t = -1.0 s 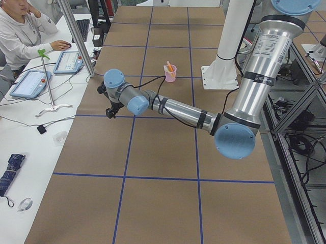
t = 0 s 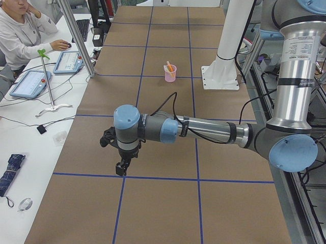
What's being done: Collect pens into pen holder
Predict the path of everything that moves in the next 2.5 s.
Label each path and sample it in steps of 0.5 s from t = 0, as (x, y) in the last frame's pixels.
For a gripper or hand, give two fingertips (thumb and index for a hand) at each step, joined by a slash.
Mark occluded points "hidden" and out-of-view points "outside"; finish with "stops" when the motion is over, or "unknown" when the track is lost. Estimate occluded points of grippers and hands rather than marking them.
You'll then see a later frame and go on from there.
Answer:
reacher tool with green handle: (50, 85) (50, 85) (50, 85) (50, 85) (50, 85) (40, 71)
human hand on the left: (29, 12)/(37, 17) (26, 12)/(28, 13) (24, 12)/(22, 10) (27, 11)/(24, 9) stops
human hand on the right: (66, 44)/(71, 45) (61, 40)/(66, 41) (55, 40)/(61, 41) (49, 45)/(54, 45) (43, 50)/(47, 50) (41, 49)/(44, 51)
robot's left gripper: (131, 179)/(140, 162) (147, 185)/(149, 166) (156, 188)/(156, 169) (155, 185)/(156, 166) stops

